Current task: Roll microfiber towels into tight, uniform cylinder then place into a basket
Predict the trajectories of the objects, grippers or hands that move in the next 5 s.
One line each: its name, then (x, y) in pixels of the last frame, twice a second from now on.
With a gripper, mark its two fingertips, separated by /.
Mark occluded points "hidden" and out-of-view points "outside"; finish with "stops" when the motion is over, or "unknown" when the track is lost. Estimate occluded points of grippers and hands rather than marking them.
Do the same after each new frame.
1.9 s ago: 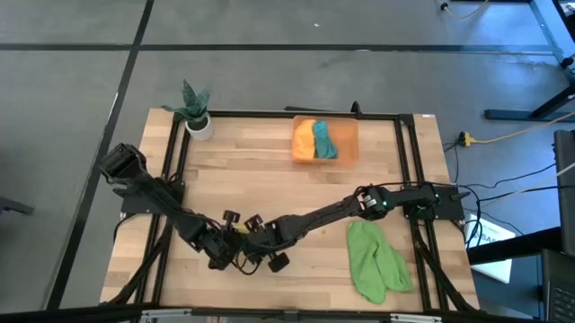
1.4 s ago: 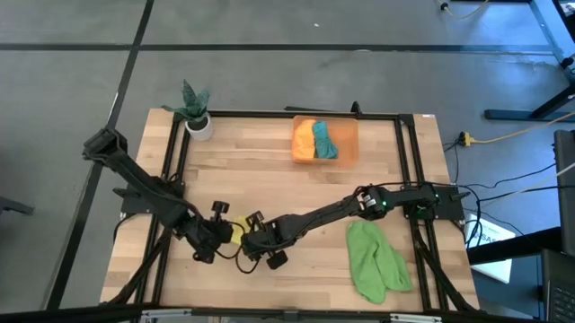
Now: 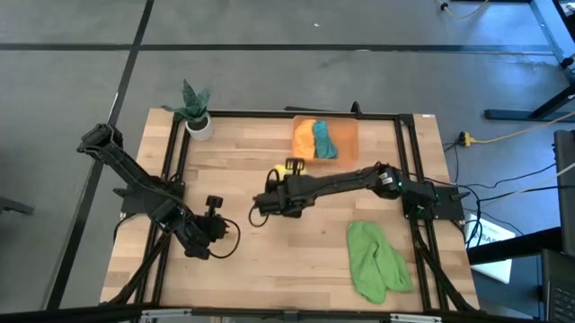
yellow microfiber towel: (288, 177) (307, 151) (336, 135) (344, 134) (342, 136) stops
robot's left gripper: (229, 228)/(228, 231) (233, 220)/(233, 224) (241, 213)/(240, 217) (243, 206)/(243, 209) (243, 205)/(243, 208) (243, 205)/(243, 208) (243, 205)/(243, 208) (242, 208)/(242, 211) (236, 209)/(235, 212) stops
robot's right gripper: (291, 182)/(291, 181) (308, 152)/(308, 152) (351, 133)/(351, 132) (334, 130)/(334, 130) (330, 146)/(331, 145) (328, 149)/(329, 146) (325, 145)/(329, 135) (323, 160)/(330, 149) (323, 202)/(331, 192) (325, 209)/(335, 203) (332, 172)/(344, 168)

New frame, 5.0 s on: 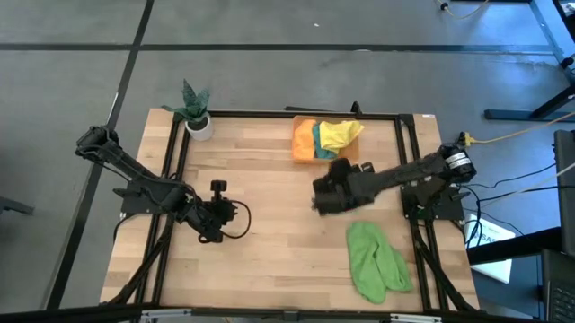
yellow microfiber towel: (340, 135) (340, 135) (340, 135) (340, 136) (340, 136) (338, 132) (325, 119) (276, 178) (262, 215) (259, 222) (259, 222)
robot's right gripper: (332, 172)/(344, 168) (337, 144)/(348, 140) (334, 136)/(345, 133) (333, 144)/(344, 141) (334, 146)/(342, 143) (340, 138)/(340, 137) (318, 119)/(319, 119) (284, 167)/(284, 166) (272, 210)/(272, 210) (270, 211)/(270, 209) (265, 212)/(267, 207)

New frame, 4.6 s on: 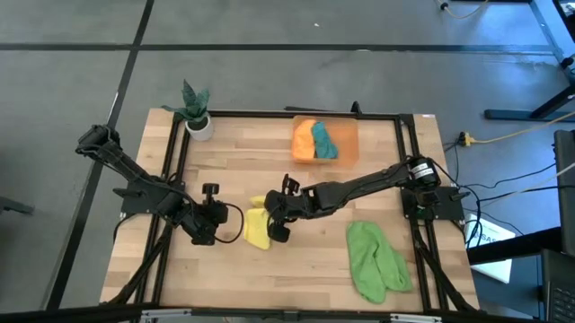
robot's left gripper: (227, 212)/(227, 216) (229, 213)/(228, 217) (234, 236)/(233, 240) (237, 246)/(235, 250) (235, 250)/(234, 253) (238, 257)/(236, 260) (244, 252)/(242, 255) (246, 253)/(244, 255) (245, 254)/(245, 254) (242, 246)/(242, 246) (241, 223)/(241, 223)

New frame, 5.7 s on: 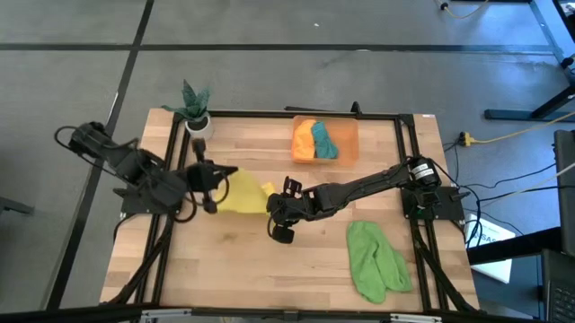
yellow microfiber towel: (243, 193) (247, 174) (251, 182) (255, 189) (259, 196) (258, 199) (258, 201) (257, 202) (258, 204) (259, 207) (260, 210)
robot's left gripper: (238, 168)/(238, 168) (236, 143)/(236, 143) (241, 168)/(241, 168) (237, 204)/(237, 204) (240, 230)/(240, 230) (238, 238)/(238, 238) (243, 237)/(243, 237) (248, 239)/(248, 239) (254, 234)/(254, 234) (260, 235)/(260, 235) (252, 226)/(252, 226)
robot's right gripper: (272, 216)/(274, 208) (267, 220)/(267, 212) (256, 195)/(257, 187) (262, 193)/(263, 186) (270, 215)/(271, 207) (261, 226)/(262, 218) (255, 241)/(255, 233) (253, 235)/(255, 227) (255, 239)/(257, 231) (258, 239)/(261, 231) (261, 236)/(265, 229)

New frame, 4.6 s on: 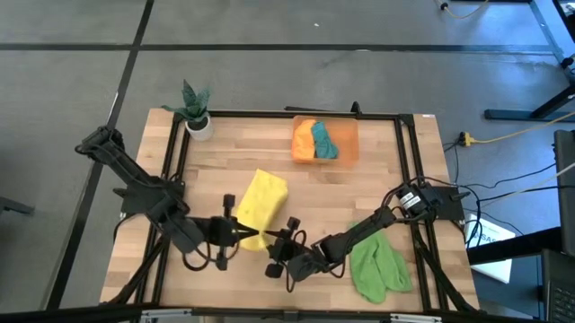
yellow microfiber towel: (260, 208) (260, 211) (259, 211) (259, 212) (259, 212) (259, 212) (259, 212) (259, 212) (260, 211) (261, 211) (261, 223)
robot's left gripper: (259, 233)/(259, 233) (250, 226)/(250, 226) (229, 244)/(229, 244) (226, 252)/(225, 254) (229, 244)/(228, 249) (225, 240)/(223, 245) (230, 239)/(229, 243) (229, 238)/(228, 242) (227, 236)/(226, 240) (225, 236)/(225, 236) (217, 231)/(217, 231)
robot's right gripper: (259, 239)/(263, 231) (261, 236)/(264, 229) (263, 234)/(263, 233) (262, 233)/(262, 233) (262, 233)/(262, 233) (262, 234)/(262, 234) (261, 236)/(261, 236) (261, 236)/(261, 236) (261, 236)/(261, 236) (257, 240)/(257, 240) (256, 243)/(257, 243)

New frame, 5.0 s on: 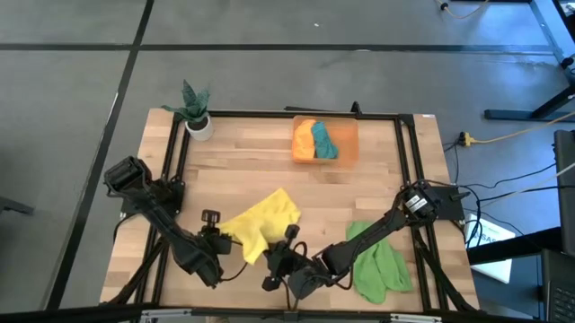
yellow microfiber towel: (261, 223) (258, 230) (257, 236) (257, 234) (256, 232) (253, 236) (251, 238) (252, 238) (252, 238) (250, 239) (247, 240)
robot's left gripper: (217, 231)/(217, 231) (214, 224)/(214, 224) (219, 222)/(219, 222) (217, 225)/(217, 225) (220, 229)/(220, 229) (221, 241)/(221, 241) stops
robot's right gripper: (256, 243)/(257, 243) (256, 256)/(259, 247) (264, 279)/(267, 267) (273, 257)/(279, 247) (269, 241)/(276, 231) (282, 218)/(289, 211) (296, 233)/(300, 224) (303, 242)/(305, 232) (268, 244)/(268, 233) (253, 249)/(250, 238) (248, 243)/(246, 232)

